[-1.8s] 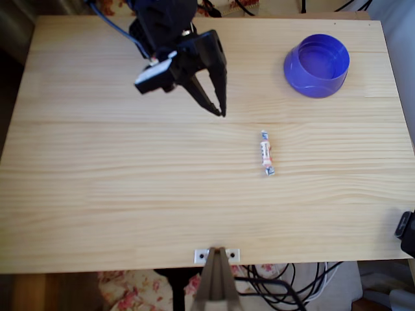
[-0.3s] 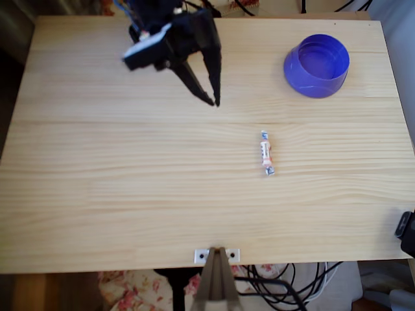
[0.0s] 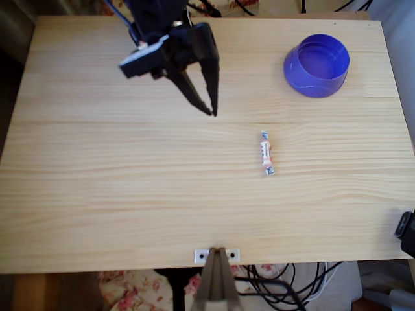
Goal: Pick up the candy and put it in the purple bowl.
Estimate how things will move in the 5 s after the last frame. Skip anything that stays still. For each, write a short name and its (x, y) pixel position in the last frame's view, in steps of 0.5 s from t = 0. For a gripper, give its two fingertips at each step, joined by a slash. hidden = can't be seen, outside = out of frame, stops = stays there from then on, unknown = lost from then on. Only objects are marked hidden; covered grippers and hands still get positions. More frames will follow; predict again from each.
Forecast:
wrapped candy: (267, 153) (267, 153) (267, 153) (267, 153) (267, 153) (267, 153) (267, 153) hidden (309, 115) (320, 100) (335, 74)
gripper: (214, 116)/(214, 116) (215, 108)/(215, 108) (241, 95)/(240, 96) (255, 109)/(242, 112) (254, 131)/(241, 132) (266, 148)/(253, 149) (268, 154)/(256, 155) (267, 154)/(261, 154) (294, 131)/(287, 133) (321, 95)/(314, 99) (328, 78)/(322, 82)

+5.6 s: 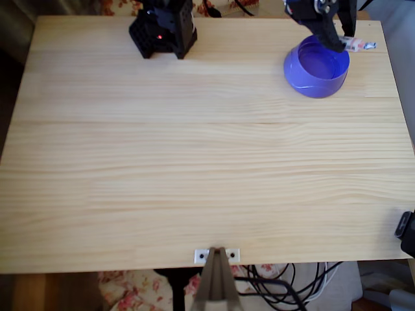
wrapped candy: (351, 44) (343, 46) (332, 49) (316, 66) stops
gripper: (350, 42)/(345, 48) (343, 45)/(338, 50) (340, 40)/(336, 46) (340, 37)/(331, 49) (323, 55)/(323, 55) (272, 112)/(270, 113) (202, 134)/(201, 134) (164, 127)/(163, 127) stops

